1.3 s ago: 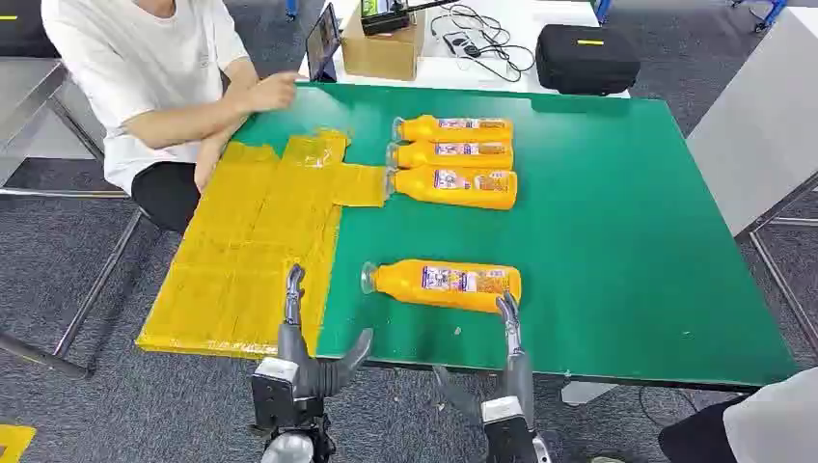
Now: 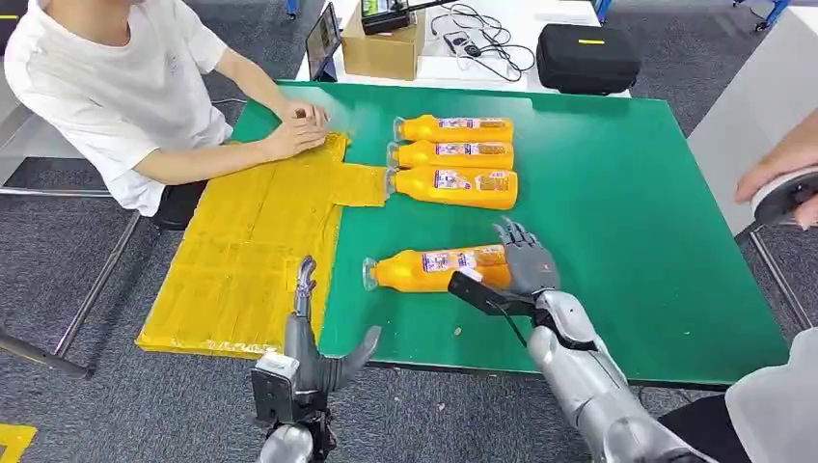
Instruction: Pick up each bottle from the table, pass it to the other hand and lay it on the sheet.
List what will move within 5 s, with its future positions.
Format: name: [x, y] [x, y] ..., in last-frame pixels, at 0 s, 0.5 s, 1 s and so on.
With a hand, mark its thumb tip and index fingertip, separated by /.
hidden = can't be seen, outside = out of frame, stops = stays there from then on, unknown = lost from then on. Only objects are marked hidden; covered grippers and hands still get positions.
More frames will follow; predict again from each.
orange detergent bottle: [446, 269] [443, 266] [440, 264] [430, 267] [397, 292] [363, 316] [339, 333] [333, 335] [332, 319] [325, 296] [313, 276]
orange detergent bottle: [455, 187] [455, 187] [454, 188] [454, 188] [454, 187] [455, 187] [455, 187] [455, 187] [455, 187] [456, 214] [458, 259]
left robot hand: [377, 327]/[311, 257] [378, 326]/[312, 256] [379, 324]/[314, 255] [380, 324]/[318, 256] [380, 332]/[327, 262] [380, 339]/[337, 269] [368, 345]/[337, 272] [349, 353]/[329, 282] [348, 330]/[315, 281] [344, 304]/[311, 265] [334, 292]/[319, 246]
right robot hand: [468, 284]/[496, 225] [466, 286]/[488, 234] [464, 288]/[479, 242] [457, 295]/[466, 254] [430, 325]/[432, 275] [402, 354]/[399, 296] [378, 375]/[373, 308] [365, 390]/[370, 288] [387, 396]/[396, 263] [420, 386]/[425, 248] [447, 373]/[446, 238]
seated person's right hand (image left): [311, 121]/[326, 134] [306, 123]/[320, 134] [302, 124]/[314, 134] [299, 125]/[309, 134] [298, 125]/[308, 134] [297, 125]/[307, 133] [295, 124]/[306, 132] [295, 124]/[305, 132] [296, 126]/[306, 134] [330, 158]/[343, 169] [386, 210]/[404, 227]
seated person's left hand (image right): [304, 113]/[321, 123] [302, 113]/[318, 124] [300, 113]/[314, 125] [298, 113]/[312, 125] [297, 113]/[311, 125] [297, 113]/[311, 125] [295, 111]/[309, 123] [293, 112]/[308, 125] [293, 114]/[309, 128] [292, 117]/[307, 130] [290, 122]/[305, 134]

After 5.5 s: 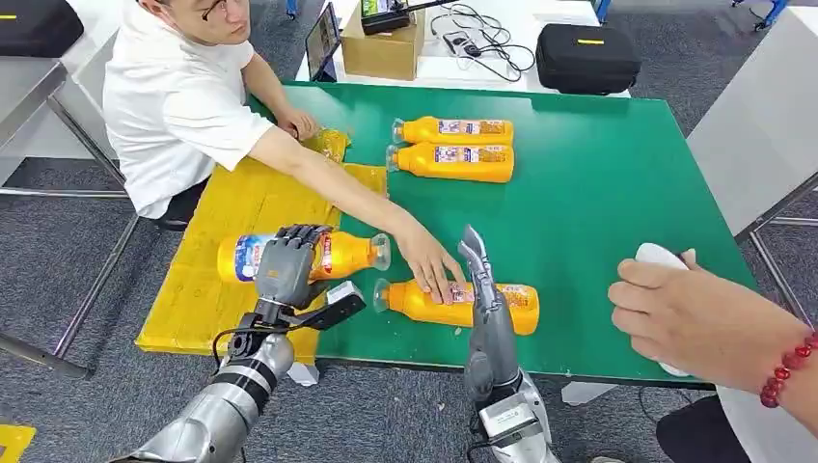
orange detergent bottle: [300, 256] [296, 265] [293, 272] [290, 263] [277, 217] [265, 171] stops
orange detergent bottle: [460, 304] [461, 306] [461, 307] [460, 310] [460, 310] [460, 310] [459, 295] [452, 284] [444, 275] [453, 262] [430, 287]
left robot hand: [325, 280]/[326, 228] [336, 277]/[325, 230] [347, 271]/[328, 229] [347, 256]/[326, 218] [309, 247]/[256, 199] [272, 238]/[187, 180] [298, 239]/[201, 178] [317, 236]/[223, 169] [326, 244]/[241, 179] [334, 284]/[269, 222] [366, 346]/[325, 278]
right robot hand: [474, 359]/[467, 228] [471, 357]/[463, 231] [470, 353]/[461, 232] [474, 347]/[470, 234] [485, 348]/[487, 258] [496, 349]/[505, 281] [480, 325]/[503, 259] [473, 308]/[494, 254] [469, 306]/[486, 260] [472, 312]/[492, 264] [450, 339]/[466, 282]
seated person's right hand (image left): [442, 262]/[465, 285] [331, 175]/[350, 186] [236, 135]/[247, 148] [209, 244]/[203, 298] [210, 197]/[210, 236] [212, 151]/[217, 174] [207, 127]/[213, 137] [229, 122]/[237, 128] [225, 126]/[232, 132] stops
seated person's left hand (image right): [289, 127]/[303, 138] [281, 125]/[296, 137] [272, 125]/[287, 138] [262, 129]/[276, 141] [261, 128]/[276, 140] [261, 128]/[276, 139] [233, 102]/[242, 123] [224, 103]/[234, 124] [220, 107]/[231, 128] stops
bystander's hand with red bracelet (image right): [690, 252]/[620, 267] [715, 246]/[640, 273] [744, 229]/[672, 269] [782, 185]/[734, 235] outside outside outside [813, 220]/[788, 202] [812, 217]/[782, 198] outside outside

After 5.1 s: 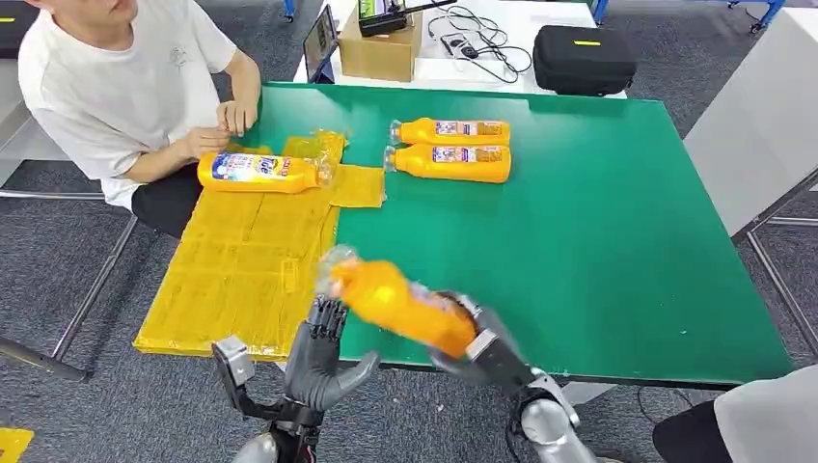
orange detergent bottle: [404, 306] [374, 331] [364, 322] [356, 304] [346, 265] [332, 239] [316, 232] [295, 234] [288, 261] stops
orange detergent bottle: [451, 161] [451, 161] [451, 161] [451, 161] [451, 161] [451, 161] [450, 161] [447, 162] [460, 244] [456, 292] [455, 290]
left robot hand: [376, 354]/[340, 288] [381, 344]/[353, 267] [382, 329]/[358, 270] [359, 297]/[337, 252] [362, 258]/[320, 222] [363, 239]/[321, 203] [353, 237]/[333, 195] [343, 238]/[317, 202] [339, 266]/[314, 221] [350, 275]/[343, 211] [352, 242]/[335, 173]
right robot hand: [435, 357]/[442, 293] [409, 370]/[404, 317] [390, 367]/[403, 313] [394, 356]/[419, 280] [432, 332]/[468, 241] [467, 313]/[505, 224] [486, 304]/[520, 224] [479, 304]/[505, 229] [472, 301]/[498, 231] [460, 308]/[483, 238] [458, 311]/[483, 240]
seated person's right hand (image left): [222, 129]/[230, 136] [215, 130]/[224, 141] [217, 128]/[226, 137] [229, 121]/[237, 129] [233, 112]/[241, 118] [298, 120]/[312, 120] [408, 140]/[432, 131] [424, 151]/[456, 148] [450, 220]/[473, 233] [447, 215]/[463, 239] [303, 229]/[306, 254]
seated person's left hand (image right): [221, 113]/[231, 133] [215, 115]/[225, 136] [217, 111]/[227, 133] [229, 106]/[239, 127] [243, 109]/[253, 126] [253, 119]/[265, 133] [261, 131]/[274, 142] [262, 137]/[276, 146] [253, 123]/[267, 134] [253, 123]/[267, 134] [251, 127]/[263, 141]
bystander's hand with red bracelet (image right): outside outside outside outside outside outside [690, 239]/[624, 270] [677, 239]/[610, 266] [741, 191]/[676, 214] [815, 156]/[783, 202] outside

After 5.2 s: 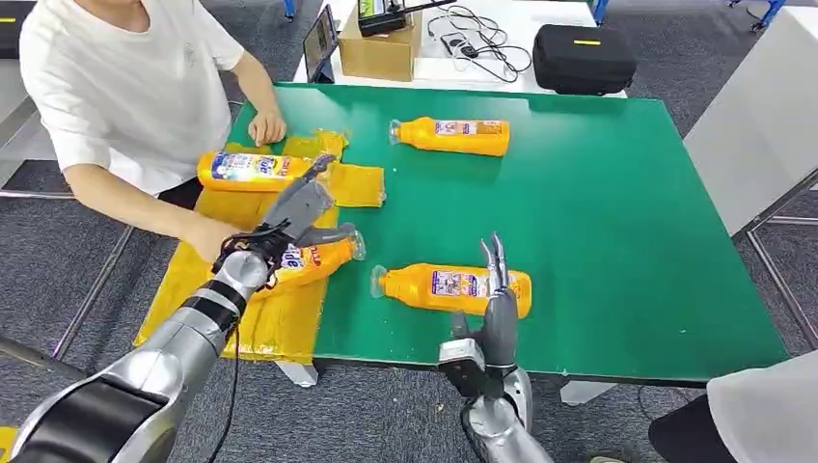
orange detergent bottle: [285, 267] [253, 213] [252, 201] stops
orange detergent bottle: [455, 289] [457, 288] [461, 280] [443, 269] [431, 266] [428, 268] [420, 270] [448, 250] [476, 234] [401, 268] [326, 303]
left robot hand: [353, 229]/[332, 157] [324, 253]/[276, 181] [326, 267]/[270, 192] [348, 259]/[291, 185] [354, 248]/[299, 181] [354, 246]/[303, 178] [346, 243]/[294, 182] [328, 265]/[286, 219] [325, 305]/[301, 260] [336, 311]/[308, 255] [348, 316]/[314, 251]
right robot hand: [458, 312]/[483, 240] [466, 319]/[496, 263] [471, 323]/[499, 259] [450, 300]/[479, 245] [439, 292]/[462, 243] [438, 294]/[460, 247] [439, 299]/[457, 254] [471, 293]/[491, 246] [492, 284]/[525, 235] [435, 316]/[453, 259] [377, 348]/[381, 284]
seated person's right hand (image left): [245, 235]/[243, 260] [220, 174]/[228, 193] [210, 120]/[221, 129] [253, 124]/[263, 130] stops
seated person's left hand (image right): [251, 129]/[261, 143] [244, 123]/[253, 139] [232, 108]/[242, 127] [245, 108]/[259, 123] [243, 109]/[259, 124] stops
bystander's hand with red bracelet (image right): outside [816, 161]/[795, 137] [814, 201]/[769, 175] [808, 227]/[767, 199] [783, 240]/[750, 208] [792, 225]/[757, 196] [814, 178]/[786, 153] [816, 132]/[805, 113] outside outside outside

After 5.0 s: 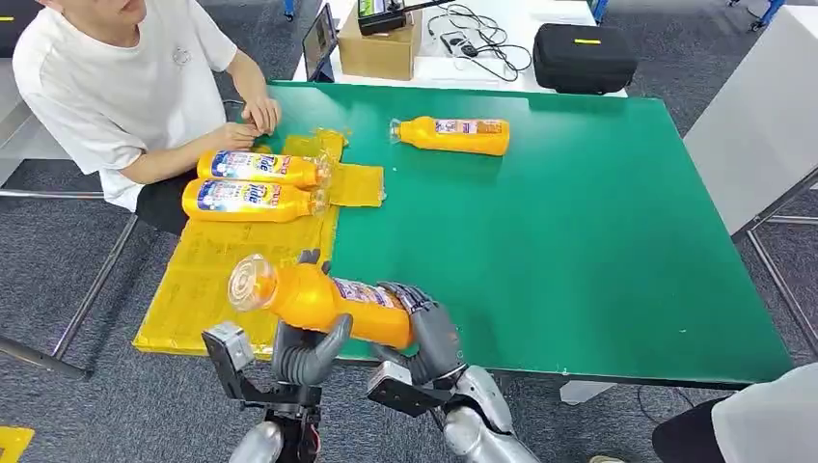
orange detergent bottle: [326, 303] [330, 301] [335, 302] [343, 291] [340, 262] [337, 234] [308, 235] [306, 247] [309, 251] [303, 251] [276, 250]
orange detergent bottle: [452, 136] [452, 136] [452, 136] [452, 136] [452, 136] [452, 136] [452, 136] [457, 140] [473, 192] [472, 258] [449, 285]
left robot hand: [348, 316]/[314, 251] [348, 323]/[329, 257] [369, 321]/[349, 265] [371, 310]/[351, 257] [356, 286]/[339, 232] [341, 262]/[326, 206] [330, 255]/[312, 209] [339, 265]/[323, 215] [351, 265]/[336, 217] [357, 255]/[333, 197] [339, 243]/[294, 165]
right robot hand: [377, 348]/[381, 284] [378, 344]/[383, 280] [382, 347]/[386, 276] [399, 347]/[404, 265] [436, 333]/[447, 256] [474, 318]/[489, 247] [446, 334]/[445, 265] [431, 342]/[424, 278] [428, 343]/[421, 281] [418, 353]/[422, 285] [428, 358]/[445, 283]
seated person's right hand (image left): [248, 124]/[258, 132] [248, 124]/[258, 132] [249, 124]/[260, 132] [250, 122]/[260, 129] [247, 116]/[256, 124] [243, 110]/[252, 118] [353, 95]/[372, 89] [428, 126]/[455, 120] [454, 179]/[482, 180] [455, 237]/[480, 245] [372, 248]/[387, 265]
seated person's left hand (image right): [245, 113]/[261, 129] [245, 112]/[261, 129] [246, 111]/[262, 128] [249, 113]/[265, 129] [252, 117]/[268, 131] [256, 120]/[270, 133] [256, 128]/[268, 140] [256, 133]/[267, 146] [259, 133]/[270, 146] [261, 131]/[275, 143] [261, 130]/[275, 141]
bystander's hand with red bracelet (image right): outside outside outside outside outside [741, 280]/[666, 304] [725, 250]/[662, 272] [773, 217]/[720, 235] outside outside outside

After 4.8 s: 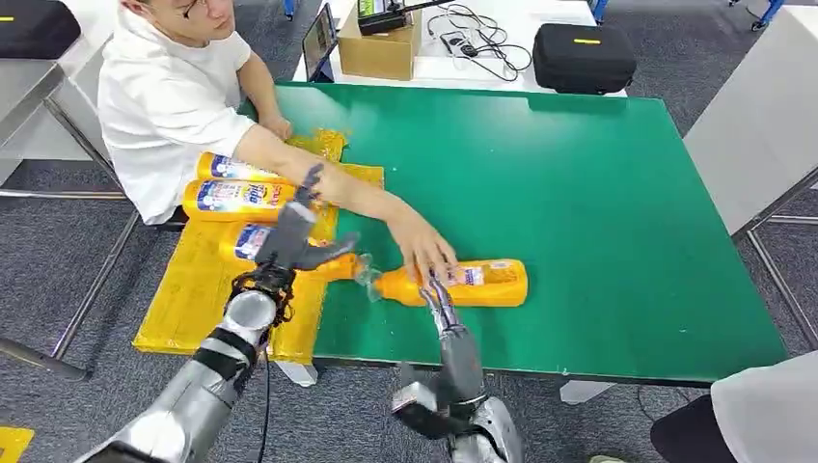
orange detergent bottle: [293, 252] [252, 247] [236, 232] [236, 223] stops
orange detergent bottle: [451, 284] [446, 286] [444, 281] [444, 279] [442, 279] [442, 279] [436, 281] [444, 271] [518, 246] [413, 277] [385, 298]
left robot hand: [355, 239]/[320, 165] [313, 249]/[255, 166] [297, 246]/[228, 160] [300, 240]/[230, 155] [304, 237]/[235, 152] [316, 239]/[251, 153] [323, 242]/[265, 153] [266, 252]/[224, 198] [261, 294]/[233, 243] [343, 334]/[322, 266] [368, 343]/[340, 263]
right robot hand: [404, 367]/[423, 289] [465, 343]/[479, 274] [476, 324]/[495, 250] [463, 313]/[487, 238] [461, 304]/[486, 242] [461, 304]/[483, 251] [463, 307]/[479, 257] [472, 327]/[496, 272] [511, 302]/[555, 261] [438, 333]/[466, 272] [415, 347]/[429, 281]
seated person's right hand (image left): [437, 260]/[459, 272] [276, 230]/[279, 253] [212, 197]/[210, 227] [215, 185]/[212, 217] [272, 116]/[285, 123] [270, 125]/[282, 132] [267, 124]/[279, 132] stops
seated person's left hand (image right): [265, 130]/[280, 141] [255, 130]/[268, 142] [238, 133]/[254, 144] [233, 133]/[251, 138] [274, 110]/[289, 120] [266, 115]/[280, 128] stops
bystander's hand with red bracelet (image right): outside [816, 145]/[786, 110] [782, 197]/[746, 161] [764, 247]/[723, 215] [754, 251]/[725, 221] [743, 253]/[713, 225] [799, 183]/[751, 202] [805, 130]/[787, 164] outside outside outside

